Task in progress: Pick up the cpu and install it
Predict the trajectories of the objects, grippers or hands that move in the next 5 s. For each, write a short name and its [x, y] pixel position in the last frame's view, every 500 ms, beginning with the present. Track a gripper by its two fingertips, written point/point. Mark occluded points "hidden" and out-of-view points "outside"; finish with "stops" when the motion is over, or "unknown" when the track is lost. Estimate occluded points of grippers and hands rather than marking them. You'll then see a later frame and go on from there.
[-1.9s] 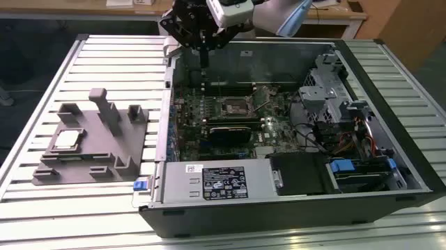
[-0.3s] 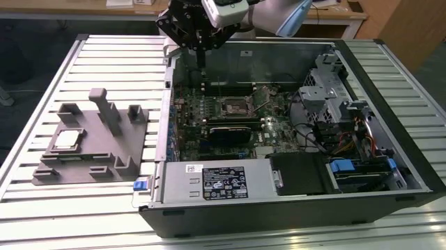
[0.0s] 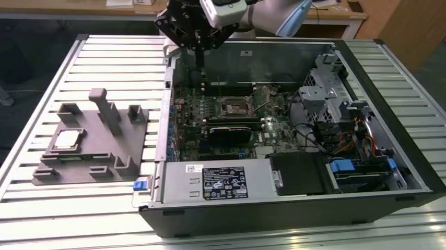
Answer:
gripper: [201, 72]/[201, 72] [198, 72]/[197, 72] [195, 73]/[195, 73] [191, 73]/[191, 73] [184, 73]/[183, 73] [177, 74]/[177, 74] [171, 74]/[171, 74] [166, 75]/[165, 75] [160, 75]/[160, 75] [155, 76]/[155, 76] [151, 76]/[150, 76]

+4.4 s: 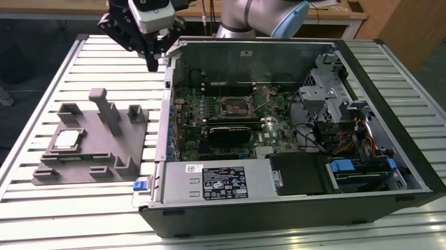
gripper: [156, 76]/[156, 76] [151, 76]/[151, 76] [147, 77]/[146, 77] [143, 77]/[142, 77] [139, 78]/[138, 78] [134, 78]/[134, 78] [128, 79]/[128, 79] [122, 79]/[121, 79] [115, 80]/[115, 79] [110, 80]/[110, 80] [105, 80]/[105, 80]

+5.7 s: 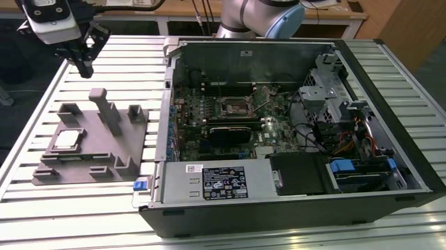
gripper: [94, 81]/[93, 81] [82, 83]/[81, 83] [73, 84]/[73, 84] [67, 84]/[66, 84] [61, 85]/[60, 85] [54, 86]/[54, 86] [46, 87]/[45, 87] [39, 88]/[38, 88] [35, 90]/[35, 90] stops

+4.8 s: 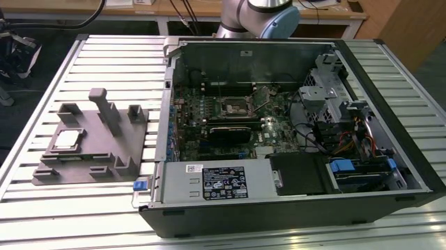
gripper: [35, 92]/[35, 92] [35, 93]/[35, 93] [36, 95]/[36, 95] [37, 97]/[37, 97] [39, 99]/[39, 99] [41, 102]/[40, 102] [43, 104]/[42, 104] [47, 106]/[41, 106] [54, 107]/[35, 106] [58, 108]/[32, 107] [59, 110]/[34, 109]

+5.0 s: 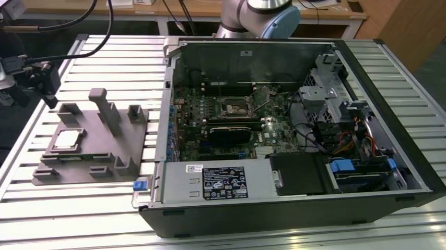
gripper: [59, 110]/[34, 109] [60, 112]/[35, 110] [64, 112]/[32, 110] [65, 115]/[34, 113] [67, 116]/[35, 116] [68, 119]/[37, 119] [70, 122]/[39, 123] [71, 125]/[41, 125] [72, 126]/[42, 126] stops

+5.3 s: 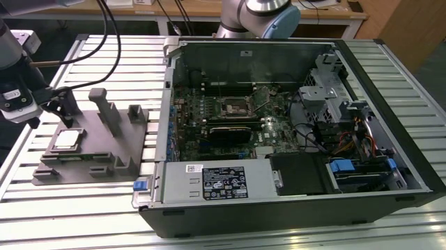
gripper: [74, 128]/[44, 129] [75, 130]/[45, 131] [77, 132]/[47, 133] [78, 134]/[49, 135] [80, 136]/[51, 137] [81, 138]/[53, 140] [83, 140]/[55, 141] [84, 142]/[56, 142] [83, 143]/[59, 144] stops

